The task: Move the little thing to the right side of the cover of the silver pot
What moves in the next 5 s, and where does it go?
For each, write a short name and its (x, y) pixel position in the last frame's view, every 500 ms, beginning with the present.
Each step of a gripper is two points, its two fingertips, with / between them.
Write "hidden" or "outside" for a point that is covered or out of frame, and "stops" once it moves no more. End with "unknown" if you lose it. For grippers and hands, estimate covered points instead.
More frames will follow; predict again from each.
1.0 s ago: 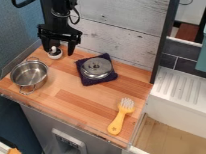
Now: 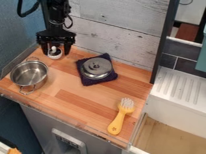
small black and white toy mushroom: (55, 53) (55, 53) (55, 53) (53, 53) (53, 54) (59, 47) (82, 44) (115, 54) (126, 72) (125, 81) (124, 81)
black robot gripper: (45, 54)/(66, 55) (41, 52)/(60, 51) (43, 52)/(59, 51) (48, 55)/(57, 53) (49, 55)/(56, 54) (55, 49)/(63, 48) (77, 45)/(85, 46) (111, 55)/(119, 56) (122, 72)/(130, 73) (119, 81)/(129, 83) (115, 80)/(131, 84)

